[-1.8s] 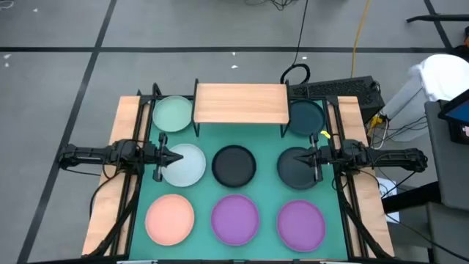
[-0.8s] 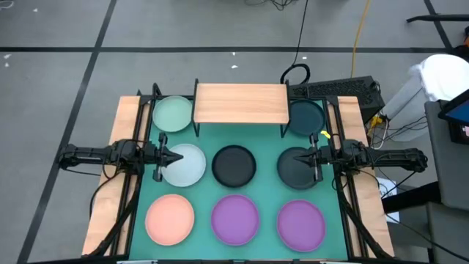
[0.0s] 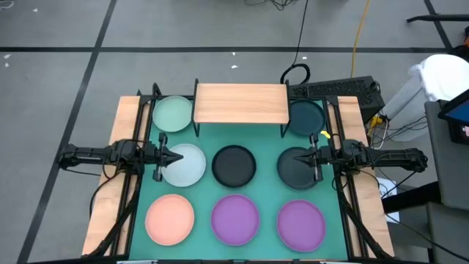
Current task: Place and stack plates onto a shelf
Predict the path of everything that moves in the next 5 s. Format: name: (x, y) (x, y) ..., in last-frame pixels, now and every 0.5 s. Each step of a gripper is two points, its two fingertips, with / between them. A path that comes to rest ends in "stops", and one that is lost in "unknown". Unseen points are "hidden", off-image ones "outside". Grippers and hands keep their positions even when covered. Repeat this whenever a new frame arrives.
robot's left gripper: (183, 158)/(183, 158) (183, 158)/(183, 158) (183, 158)/(183, 158) (183, 158)/(183, 158) (183, 157)/(183, 157) (183, 157)/(183, 157) (183, 157)/(183, 157) (183, 152)/(183, 152) (172, 138)/(172, 138) (172, 129)/(172, 129) (197, 157)/(197, 157)
robot's right gripper: (292, 159)/(292, 159) (292, 159)/(292, 159) (293, 158)/(293, 158) (293, 158)/(293, 158) (296, 153)/(296, 153) (298, 144)/(298, 144) (300, 131)/(300, 131) (288, 136)/(288, 136) (283, 142)/(283, 142) (280, 149)/(280, 149) (281, 158)/(281, 158)

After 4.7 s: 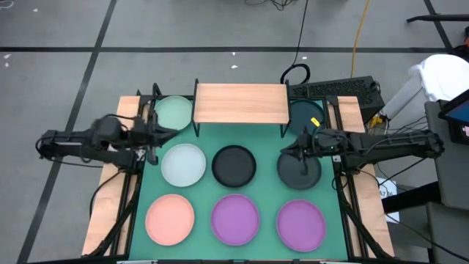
dark gray plate: (299, 168) (299, 168) (299, 168) (299, 168) (299, 168) (299, 168) (299, 168) (299, 168) (303, 165) (296, 168) (284, 169)
robot's left gripper: (183, 134)/(183, 134) (202, 168)/(202, 168) (207, 173)/(207, 173) (209, 173)/(209, 173) (208, 177)/(208, 177) (208, 177)/(208, 177) (211, 180)/(211, 180) stops
robot's right gripper: (280, 151)/(280, 151) (283, 165)/(283, 165) (292, 179)/(292, 179) (299, 183)/(299, 183) (305, 188)/(305, 187) (309, 195)/(308, 189) (315, 192)/(313, 184) (311, 190)/(310, 185) (311, 186)/(311, 186) (303, 188)/(303, 188) (294, 189)/(294, 189)

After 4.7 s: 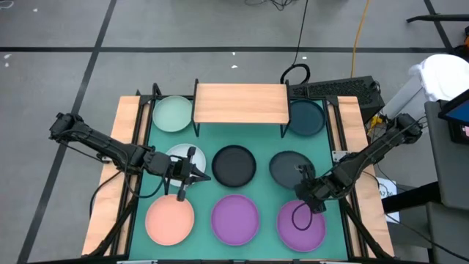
dark gray plate: (292, 170) (278, 168) (266, 165) (257, 160) (252, 160) (251, 159) (251, 161) (251, 164) (250, 166) (250, 164) (249, 161)
robot's left gripper: (211, 179)/(211, 179) (212, 179)/(212, 179) (214, 169)/(214, 169) (212, 148)/(215, 162) (213, 142)/(215, 154) (227, 155)/(225, 170) (225, 158)/(223, 174) (230, 164)/(224, 179) (234, 167)/(229, 176) (232, 170)/(229, 173) (231, 177)/(231, 177)
robot's right gripper: (299, 190)/(299, 190) (289, 188)/(289, 188) (276, 189)/(276, 189) (269, 182)/(269, 182) (262, 182)/(262, 182) (262, 181)/(262, 181) (263, 183)/(263, 183) (263, 186)/(263, 186) (263, 186)/(263, 186) (263, 187)/(263, 187) (260, 186)/(260, 184)

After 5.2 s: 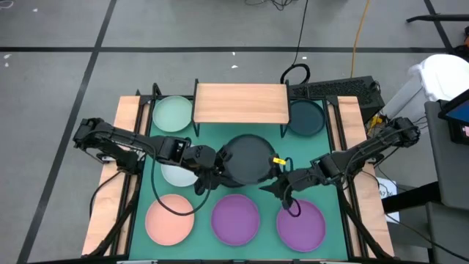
dark gray plate: (249, 159) (247, 150) (245, 142) (240, 125) (232, 106) (227, 100) (224, 97) stops
robot's left gripper: (233, 177)/(233, 177) (232, 176)/(232, 176) (231, 164)/(231, 164) (230, 146)/(230, 146) (228, 127)/(228, 127) (224, 116)/(224, 116) (224, 119)/(224, 119) (222, 117)/(222, 117) (223, 117)/(223, 118) (223, 116)/(223, 117) (222, 120)/(222, 121)
robot's right gripper: (259, 189)/(257, 182) (254, 180)/(254, 162) (272, 176)/(278, 162) (280, 175)/(288, 163) (280, 176)/(287, 163) (280, 176)/(287, 163) (280, 176)/(287, 163) (276, 174)/(283, 161) stops

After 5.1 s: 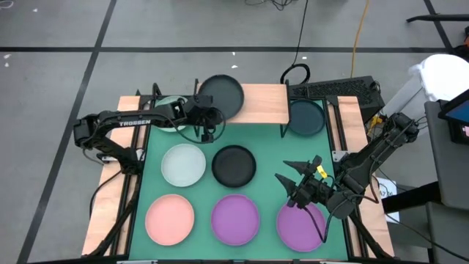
robot's left gripper: (222, 120)/(222, 121) (223, 116)/(223, 120) (221, 111)/(221, 115) (218, 103)/(219, 107) (219, 107)/(219, 111) (218, 110)/(219, 113) (216, 106)/(217, 110) (209, 125)/(209, 129) (195, 136)/(194, 141) (195, 137)/(196, 141) (189, 147)/(190, 150)
robot's right gripper: (276, 173)/(283, 161) (276, 173)/(283, 161) (276, 173)/(283, 160) (276, 173)/(283, 160) (276, 173)/(283, 160) (276, 173)/(283, 160) (276, 173)/(283, 160) (263, 176)/(267, 161) (251, 136)/(252, 125) (249, 136)/(252, 123) (250, 157)/(252, 146)

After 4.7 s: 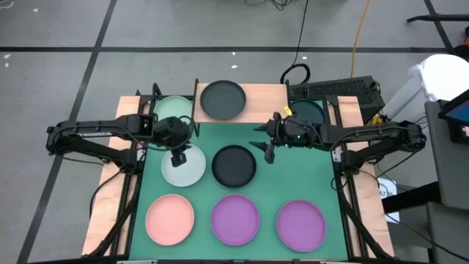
black plate: (234, 166) (234, 166) (234, 166) (234, 166) (234, 167) (236, 161) (241, 148) (249, 133) (258, 116) (265, 102) (265, 101)
robot's left gripper: (190, 143)/(191, 147) (190, 150)/(191, 153) (190, 157)/(192, 160) (190, 158)/(192, 160) (188, 168)/(190, 171) (185, 175)/(187, 177) (182, 181)/(184, 185) (182, 191)/(187, 199) (187, 203)/(191, 211) stops
robot's right gripper: (249, 143)/(252, 131) (250, 168)/(250, 157) (251, 181)/(248, 170) (254, 183)/(250, 175) (254, 180)/(251, 176) (248, 176)/(248, 175) (249, 165)/(249, 165) (256, 151)/(256, 151) (264, 124)/(264, 124) stops

